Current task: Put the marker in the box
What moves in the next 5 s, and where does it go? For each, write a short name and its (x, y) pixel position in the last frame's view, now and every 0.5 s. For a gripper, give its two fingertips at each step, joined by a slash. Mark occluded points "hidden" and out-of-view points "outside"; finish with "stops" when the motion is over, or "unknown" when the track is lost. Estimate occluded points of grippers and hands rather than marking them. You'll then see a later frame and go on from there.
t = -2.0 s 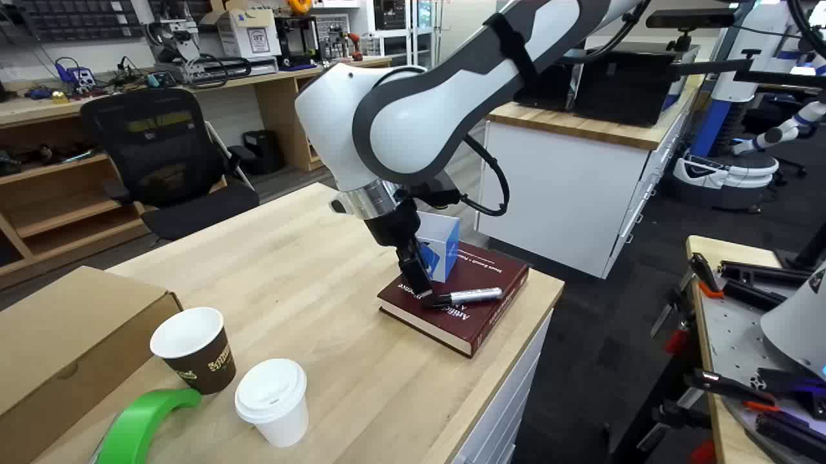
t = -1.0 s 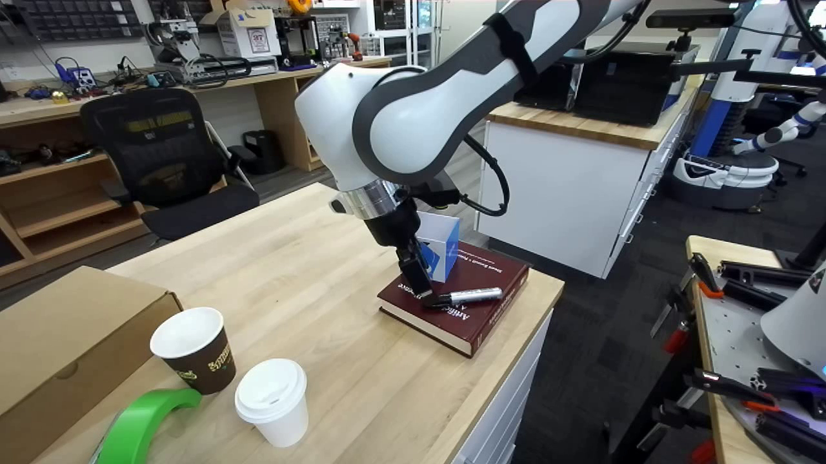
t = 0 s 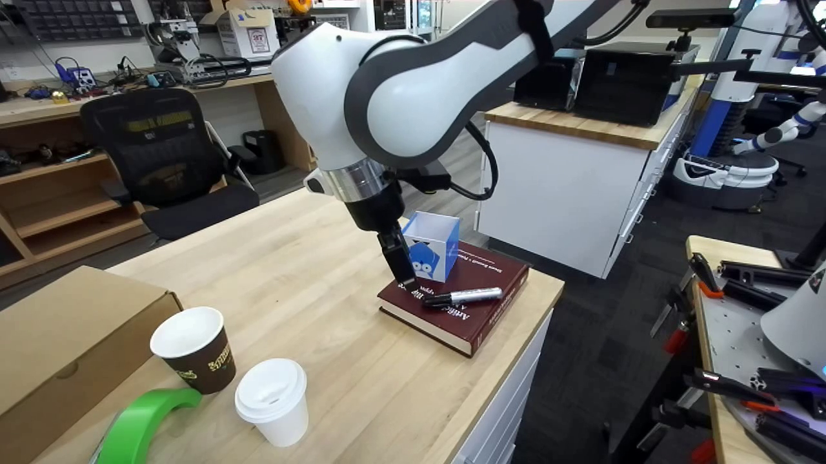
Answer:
gripper: (402, 254)/(413, 287) (385, 240)/(392, 275) (401, 245)/(403, 282) (420, 252)/(421, 290) (439, 260)/(440, 297) (447, 274)/(448, 311) (445, 277)/(450, 314) (445, 277)/(452, 314) (446, 277)/(454, 314) (438, 267)/(446, 301) (417, 239)/(423, 271)

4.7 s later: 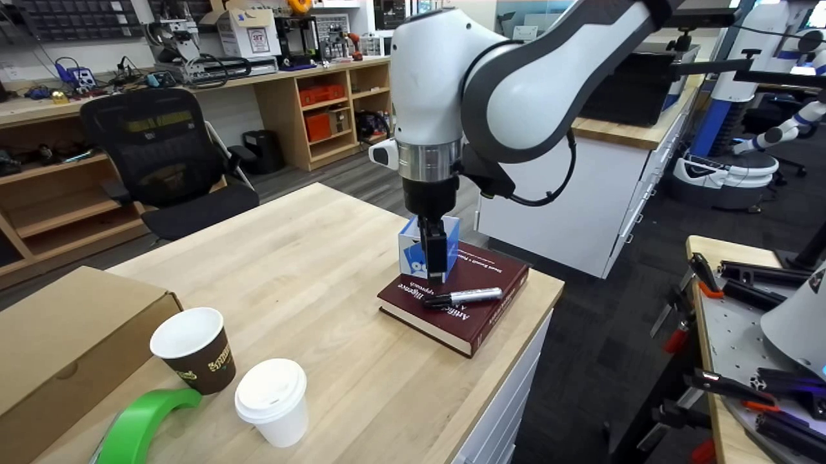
gripper: (427, 249)/(434, 282) (412, 235)/(418, 267) (409, 232)/(414, 264) (407, 232)/(413, 264) (396, 203)/(401, 235) (400, 209)/(406, 242) (408, 240)/(415, 274) (403, 261)/(409, 296) (400, 273)/(405, 308) (410, 277)/(417, 311) (426, 281)/(432, 315)

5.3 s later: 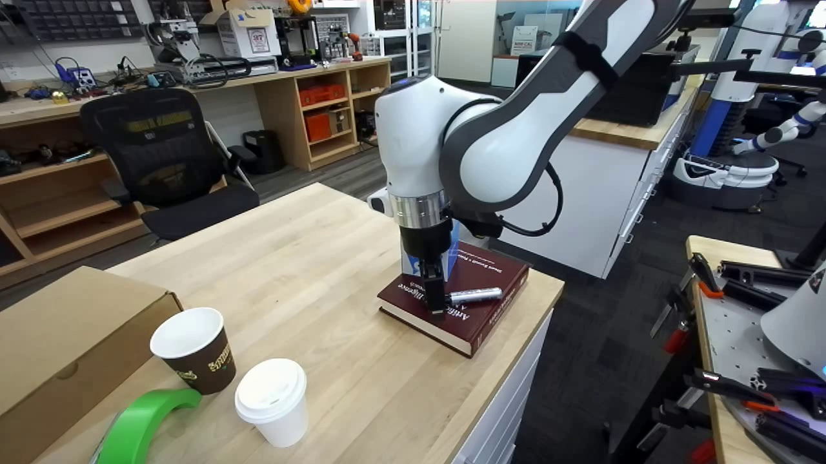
grey marker with black cap: (462, 298) (462, 298) (464, 300) (451, 281) (433, 254) (416, 227) (409, 218) (403, 210) (404, 211) (424, 228) (441, 244)
gripper: (433, 283)/(438, 317) (439, 287)/(443, 319) (439, 298)/(442, 315) (434, 297)/(436, 306) (412, 257)/(414, 267) (389, 221)/(389, 230) (382, 196)/(380, 204) (377, 185)/(375, 193) (385, 198)/(383, 206) (399, 203)/(396, 211) (409, 204)/(401, 224)

